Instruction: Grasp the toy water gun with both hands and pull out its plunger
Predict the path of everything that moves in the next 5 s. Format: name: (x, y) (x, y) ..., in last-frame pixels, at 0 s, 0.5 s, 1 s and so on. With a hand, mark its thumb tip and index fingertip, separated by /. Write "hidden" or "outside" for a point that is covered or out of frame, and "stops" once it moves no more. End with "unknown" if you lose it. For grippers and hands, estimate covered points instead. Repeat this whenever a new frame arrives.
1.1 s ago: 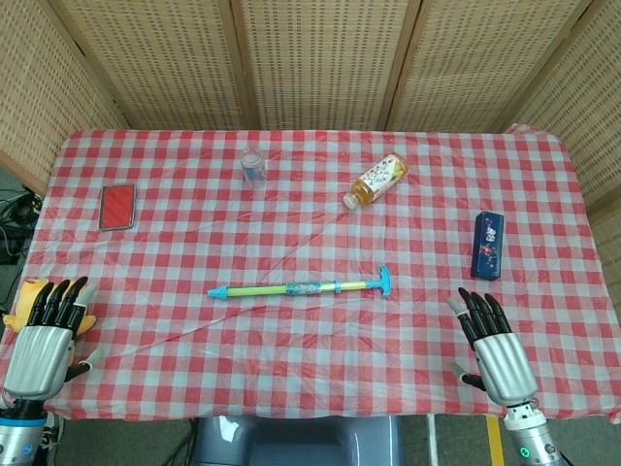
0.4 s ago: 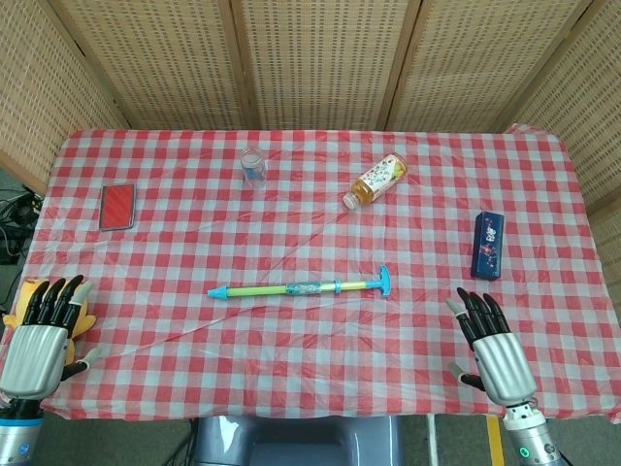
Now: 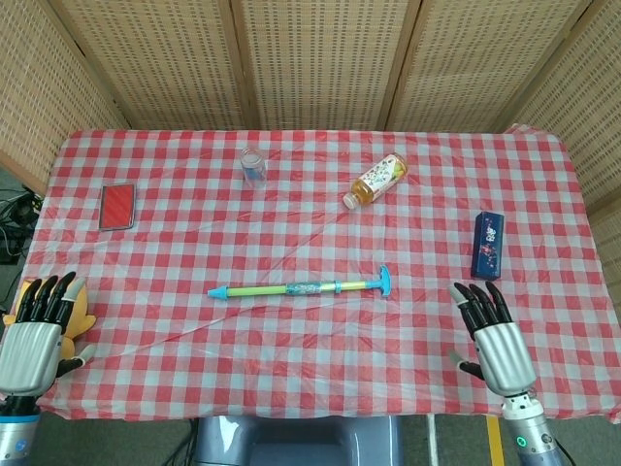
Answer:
green and blue toy water gun: (300, 287) (300, 287) (300, 287) (300, 287) (300, 288) (301, 293) (287, 268) (282, 260) (289, 254) (295, 253) (297, 255)
left robot hand: (93, 348)/(83, 279) (95, 344)/(85, 275) (93, 340)/(82, 272) (92, 336)/(81, 267) (95, 338)/(84, 270) (101, 335)/(93, 267) (131, 305)/(134, 244) (190, 277)/(204, 222) (219, 272)/(229, 234) (228, 269)/(237, 236) (230, 263)/(236, 240)
right robot hand: (451, 353)/(450, 287) (412, 325)/(407, 297) (372, 306)/(367, 288) (368, 299)/(360, 281) (372, 296)/(366, 279) (374, 297)/(370, 280) (369, 275)/(363, 258) (366, 269)/(359, 252) (371, 264)/(366, 248) (377, 264)/(372, 248) (379, 266)/(375, 251)

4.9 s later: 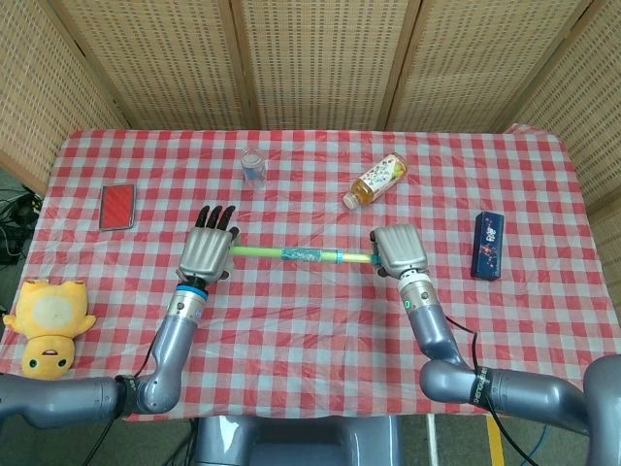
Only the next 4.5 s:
green and blue toy water gun: (297, 254) (297, 256) (300, 257) (300, 257) (302, 257) (299, 253) (294, 249) (299, 249) (315, 261) (312, 261)
left robot hand: (231, 263)/(238, 239) (228, 263)/(231, 243) (223, 264)/(226, 242) (223, 265)/(227, 243) (219, 267)/(222, 245) (191, 270)/(194, 247) (169, 266)/(172, 244) (165, 268)/(168, 245) (175, 285)/(183, 227) (174, 294)/(181, 231)
right robot hand: (379, 266)/(375, 250) (380, 267)/(375, 251) (382, 267)/(377, 251) (383, 267)/(379, 251) (389, 265)/(385, 248) (412, 256)/(409, 240) (426, 251)/(424, 235) (440, 249)/(438, 233) (448, 256)/(448, 210) (447, 258)/(450, 191)

